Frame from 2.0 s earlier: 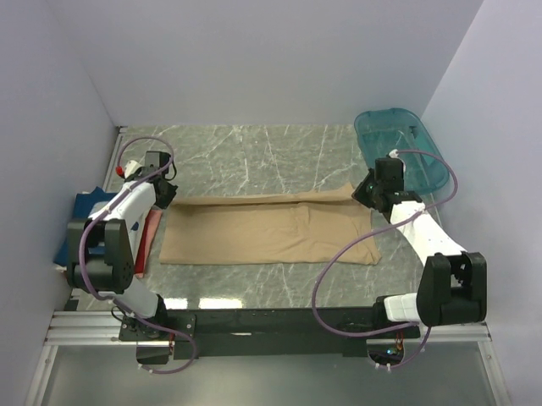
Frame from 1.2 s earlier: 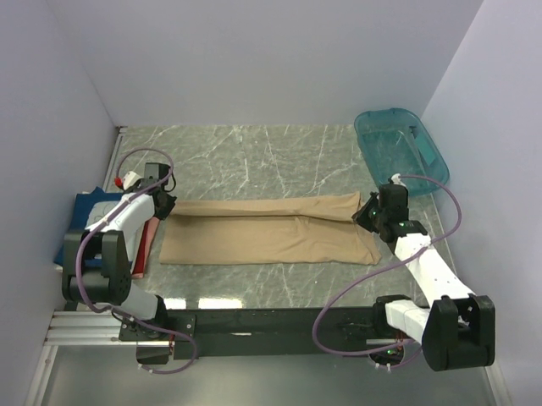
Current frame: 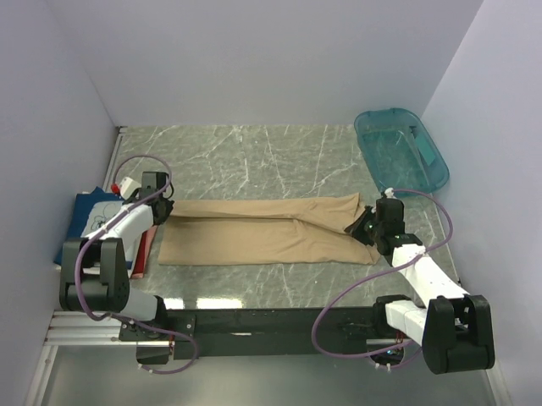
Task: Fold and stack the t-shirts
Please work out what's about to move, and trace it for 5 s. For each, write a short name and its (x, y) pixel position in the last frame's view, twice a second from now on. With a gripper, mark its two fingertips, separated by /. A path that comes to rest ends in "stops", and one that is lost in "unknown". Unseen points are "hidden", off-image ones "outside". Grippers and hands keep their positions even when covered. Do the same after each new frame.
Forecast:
robot's left gripper: (164, 212)/(165, 211) (160, 211)/(165, 201) (199, 211)/(204, 205) (209, 215)/(214, 210) (209, 216)/(215, 212) (209, 215)/(215, 211) (210, 217)/(216, 213) (216, 213)/(222, 209) (263, 216)/(276, 214) (295, 230)/(310, 233) (300, 236)/(313, 239)
robot's right gripper: (346, 229)/(346, 229) (343, 224)/(350, 228) (323, 200)/(331, 203) (310, 204)/(321, 206) (309, 203)/(317, 204) (316, 211)/(316, 211) (309, 229)/(309, 229) (299, 228)/(306, 230) (342, 215)/(351, 220) (350, 216)/(358, 222) (350, 217)/(358, 222)

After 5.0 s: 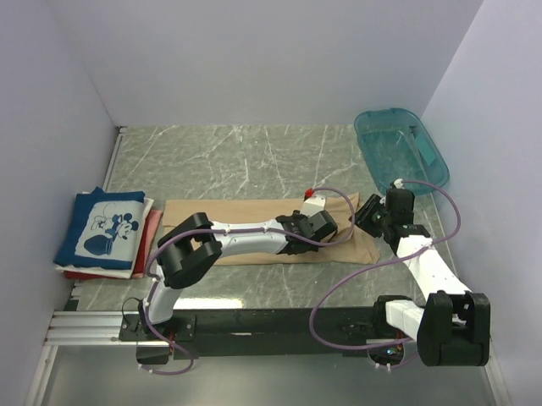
robot's left gripper: (300, 237)/(313, 240) (296, 237)/(299, 238) (288, 237)/(292, 238) (280, 241)/(288, 242) (262, 223)/(267, 223) (242, 227)/(248, 226) (236, 236)/(239, 235) (240, 237)/(243, 236) (273, 243)/(277, 240) (255, 234)/(260, 233) (239, 268)/(243, 268)
robot's right gripper: (350, 218)/(357, 223) (349, 219)/(357, 224) (348, 223)/(356, 228) (345, 227)/(352, 232) (333, 230)/(340, 234) (336, 233)/(343, 238) (334, 225)/(342, 230) (319, 189)/(326, 193) (306, 165)/(312, 168) (311, 164)/(318, 166) (322, 181)/(330, 184)

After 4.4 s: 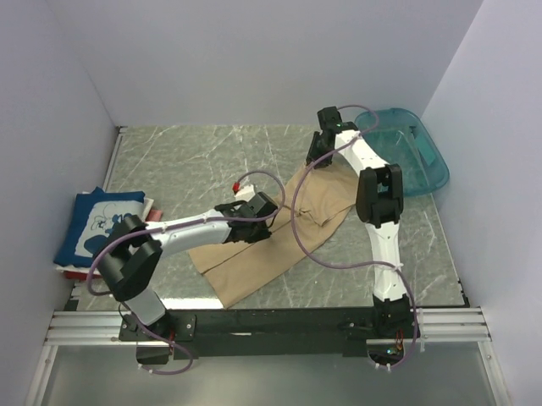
tan t-shirt: (274, 231) (277, 236) (279, 241) (275, 238) (273, 232) (272, 230) (280, 229) (286, 222) (286, 216) stops
robot's left gripper: (261, 236)/(266, 234) (238, 263)/(242, 263) (246, 286)/(250, 285) (248, 275)/(256, 274) (244, 229)/(250, 225) (256, 256)/(261, 255) (277, 268)/(282, 267) (286, 255)/(291, 254) (289, 238)/(294, 237) (266, 238)/(274, 236) (236, 273)/(245, 270)
robot's right gripper: (307, 164)/(315, 166) (321, 173)/(328, 176) (324, 194)/(332, 196) (307, 184)/(315, 184) (282, 167)/(293, 167) (295, 159)/(306, 161) (316, 175)/(325, 177) (313, 164)/(318, 166) (303, 153)/(312, 157) (319, 167)/(328, 171) (320, 256)/(327, 259)

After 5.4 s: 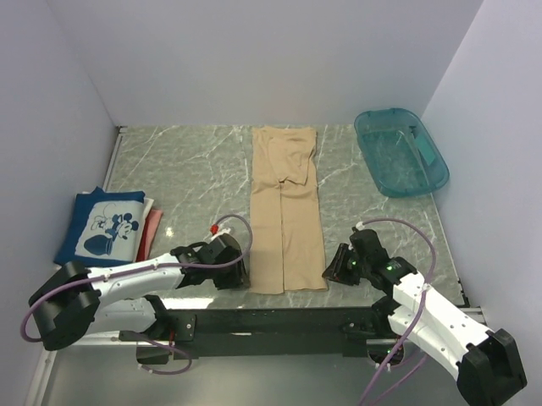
tan t-shirt: (286, 212) (286, 212) (286, 213) (286, 218) (286, 223) stops
robot's left gripper: (239, 285)/(249, 282) (247, 286)/(256, 284) (256, 289)/(259, 288) (252, 295)/(253, 295) (253, 305)/(254, 305) (247, 307)/(257, 306) (235, 306)/(249, 304) stops
robot's right gripper: (322, 275)/(328, 277) (322, 282)/(328, 284) (322, 287)/(323, 287) (323, 295)/(323, 295) (323, 302)/(323, 302) (323, 299)/(328, 300) (304, 293)/(309, 293) (281, 305)/(286, 304) (275, 307)/(281, 307) stops

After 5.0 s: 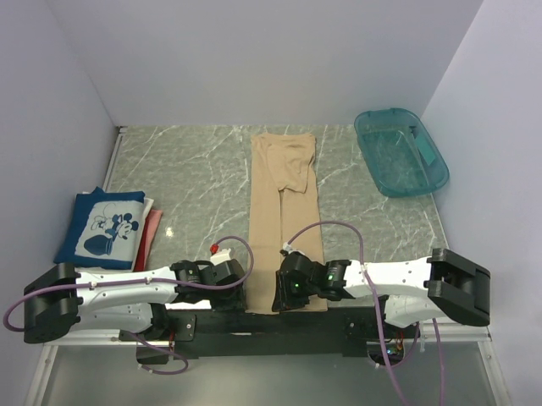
robot's left gripper: (234, 308)/(246, 306) (234, 308)/(246, 306) (234, 308)/(246, 306) (234, 308)/(246, 306) (235, 308)/(247, 306) (239, 305)/(251, 303) (248, 307)/(256, 305) (253, 306)/(253, 306) stops
robot's right gripper: (273, 309)/(279, 309) (276, 311)/(283, 310) (276, 310)/(279, 310) (277, 306)/(277, 306) (281, 309)/(281, 309) (283, 310)/(283, 310) (286, 311)/(286, 311) (286, 311)/(291, 310) (310, 301)/(316, 302) (324, 305)/(332, 307) (322, 307)/(326, 308)

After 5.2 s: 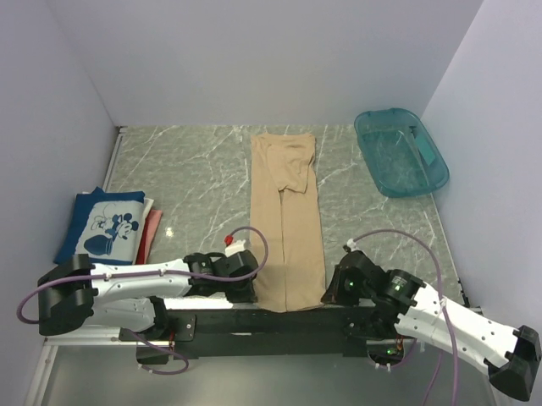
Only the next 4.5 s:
tan t-shirt: (286, 224) (285, 204) (285, 198) (284, 193) (284, 188) stops
robot's left gripper: (256, 298)/(256, 298) (259, 241)/(259, 241) (260, 205)/(260, 205) (256, 195)/(256, 195) (254, 192)/(254, 192) (247, 192)/(257, 186) (261, 198)/(261, 198) (268, 194)/(268, 194) (259, 183)/(259, 183) (257, 185)/(257, 185)
robot's right gripper: (322, 300)/(323, 300) (313, 248)/(313, 248) (308, 210)/(308, 210) (312, 198)/(312, 198) (314, 195)/(314, 195) (311, 186)/(319, 191) (300, 194)/(304, 196) (292, 191)/(295, 192) (289, 186)/(292, 187) (304, 187)/(307, 188)

